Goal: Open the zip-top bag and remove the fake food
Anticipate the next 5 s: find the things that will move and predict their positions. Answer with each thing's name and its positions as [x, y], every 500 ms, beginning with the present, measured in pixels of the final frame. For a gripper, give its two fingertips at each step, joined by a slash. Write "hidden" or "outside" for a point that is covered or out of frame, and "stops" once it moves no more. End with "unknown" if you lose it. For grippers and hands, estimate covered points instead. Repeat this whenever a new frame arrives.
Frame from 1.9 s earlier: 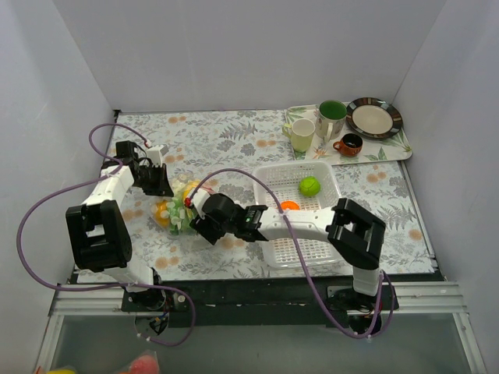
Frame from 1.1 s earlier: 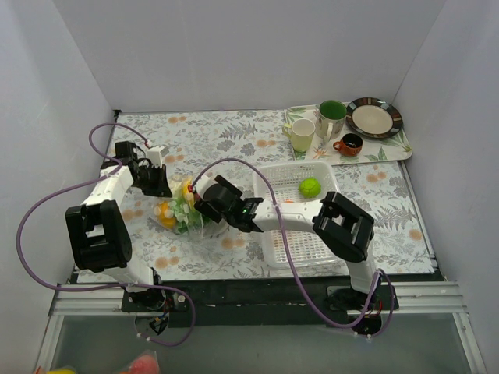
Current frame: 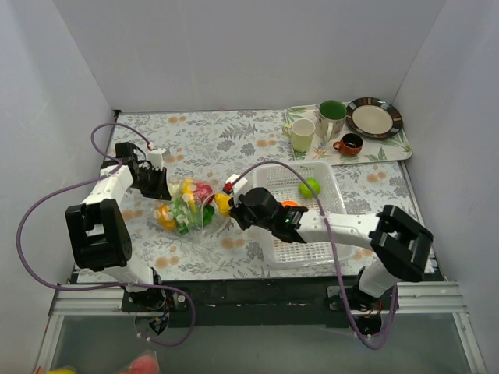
clear zip-top bag: [189, 208] [191, 209] [192, 209] [187, 208] [186, 208] [189, 209] [196, 207] [198, 208] [199, 208] [195, 214] [173, 211]
white plastic basket: [302, 213] [302, 213] [302, 213] [302, 213] [302, 213] [302, 213] [302, 213] [292, 215] [281, 217] stops
fake orange: [288, 211] [286, 214] [283, 221] [282, 223] [282, 224] [283, 224] [282, 224] [275, 225] [268, 226] [285, 237] [285, 237]
fake green lime: [310, 188] [310, 188] [311, 187] [311, 187] [311, 187] [311, 187] [310, 188] [301, 190] [292, 191] hidden [297, 194]
fake yellow pear: [224, 203] [274, 192] hidden [299, 200] [300, 200] [300, 200] [300, 200] hidden hidden [281, 207] hidden
fake red apple: [203, 192] [205, 192] [206, 192] [205, 192] [204, 192] [205, 192] [229, 202] [241, 205] [252, 208] [260, 201] hidden
fake red tomato: [207, 198] [209, 199] [216, 200] [216, 200] hidden hidden [220, 193] [224, 191] [229, 189] [222, 202] [196, 192]
fake yellow banana: [189, 196] [190, 196] [190, 196] [190, 196] [191, 196] [192, 196] [199, 191] [205, 193] [210, 195] [203, 199] [176, 195]
fake green lettuce: [191, 213] [192, 214] [192, 214] [191, 214] [190, 214] [191, 214] [200, 214] [206, 214] [211, 214] [205, 221] [180, 216]
fake yellow-orange lemon: [165, 217] [165, 217] [165, 217] [164, 216] [164, 216] [164, 215] [173, 218] [175, 218] [178, 218] [170, 223] [149, 224]
robot's left gripper: [170, 198]/[171, 199] [171, 198]/[171, 198] [171, 198]/[172, 198] [171, 198]/[172, 198] [174, 197]/[175, 197] [173, 198]/[174, 198] [178, 201]/[178, 201] [179, 201]/[180, 201] [176, 200]/[176, 200] [168, 210]/[169, 210] [144, 210]/[144, 210]
robot's right gripper: [231, 212]/[231, 212] [271, 195]/[271, 195] [272, 188]/[299, 179] [223, 213]/[236, 200] [204, 208]/[218, 193] [210, 212]/[223, 199] [224, 204]/[238, 191] [257, 211]/[273, 201] [238, 207]/[257, 194] [257, 193]/[281, 180] [196, 211]/[215, 191]

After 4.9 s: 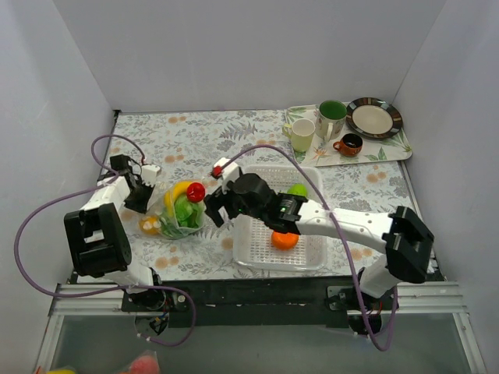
white plastic basket: [280, 217] [280, 217] [280, 217] [280, 217] [280, 217] [280, 217] [281, 217] [296, 215] stops
fake orange: [285, 237] [285, 237] [285, 237] [285, 237] [285, 237] [285, 238] [285, 239] [295, 236] stops
fake yellow pear: hidden [282, 201] [282, 201] hidden hidden hidden [284, 203] [292, 203] stops
fake red apple: hidden [261, 199] [261, 199] hidden hidden [261, 199] [261, 200] [271, 202] stops
fake red tomato: [196, 192] hidden hidden hidden [242, 206] [267, 216] hidden [278, 220] hidden hidden hidden
fake yellow banana: [176, 194] [175, 202] [179, 206] [192, 211] [210, 224] [221, 236] [221, 238] [221, 236] hidden hidden hidden
robot's left gripper: [145, 211]/[146, 212] [142, 200]/[142, 200] [144, 204]/[145, 204] [145, 204]/[146, 204] [146, 205]/[147, 205] [147, 205]/[148, 205] stops
robot's right gripper: [207, 210]/[226, 191] [183, 213]/[200, 194] [193, 215]/[207, 200] [204, 210]/[212, 202] [240, 193]/[250, 186] [246, 197]/[271, 183] [202, 251]/[213, 226] [228, 254]/[239, 229] [213, 249]/[221, 225] [219, 238]/[220, 234] [210, 190]/[214, 184]

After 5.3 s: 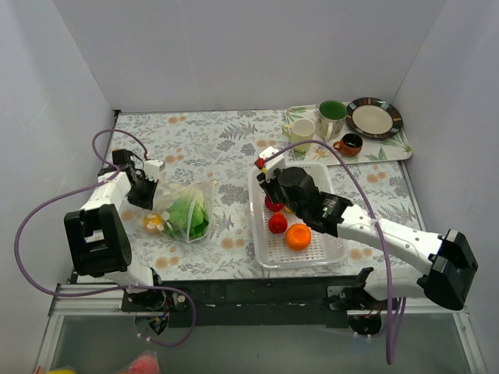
clear zip-top bag: [179, 211] [178, 211] [178, 211] [177, 212] [178, 212] [182, 211] [186, 212] [183, 215] [188, 221] [183, 224] [180, 226]
fake yellow pear: [293, 203] hidden [293, 198] [293, 198] hidden hidden hidden hidden [304, 206] stops
fake red tomato: [278, 223] [274, 242] stops
fake green lettuce: [187, 215] [187, 215] [187, 216] [187, 218] [192, 216] [221, 205] [265, 194] [286, 199] stops
fake yellow-orange lemon: [154, 223] [154, 223] [154, 223] [153, 223] [155, 224] [160, 225] [163, 223] [164, 216] [188, 238] [197, 241] [198, 243]
robot's left gripper: [152, 208]/[152, 208] [153, 207]/[154, 208] [152, 207]/[153, 208] [152, 207]/[153, 208] [151, 209]/[152, 209] [157, 210]/[157, 210] [152, 210]/[153, 210] [152, 177]/[153, 177] [163, 199]/[163, 199] [162, 202]/[162, 202] [158, 208]/[158, 209]
robot's right gripper: [262, 182]/[267, 177] [216, 185]/[233, 168] [202, 219]/[214, 207] [195, 223]/[207, 213] [201, 218]/[201, 218] [230, 222]/[230, 222] [276, 197]/[276, 197] [273, 179]/[302, 172] [239, 214]/[260, 198] [213, 249]/[225, 226] [194, 252]/[203, 228]

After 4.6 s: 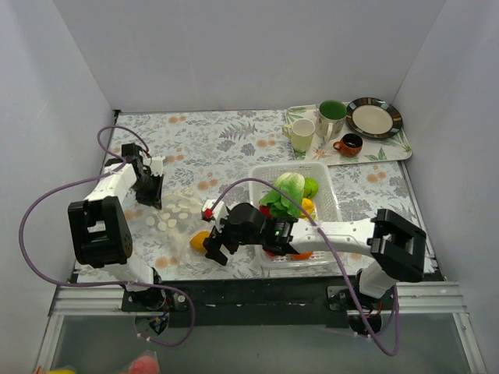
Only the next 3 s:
clear zip-top bag: [181, 228] [179, 226] [180, 225] [186, 210] [194, 193] [203, 189] [205, 189]
fake yellow-orange lemon: [201, 242] [197, 244] [199, 238] [225, 213] [254, 184] [294, 198] [318, 229]
robot's left gripper: [161, 208]/[161, 208] [157, 209]/[158, 209] [158, 204]/[158, 204] [156, 202]/[157, 202] [166, 185]/[166, 185] [164, 160]/[183, 152] [165, 162]/[184, 160]
robot's right gripper: [205, 254]/[216, 230] [192, 253]/[201, 230] [199, 253]/[207, 236] [209, 211]/[219, 201] [236, 193]/[249, 184] [284, 202]/[309, 193] [299, 202]/[326, 196]

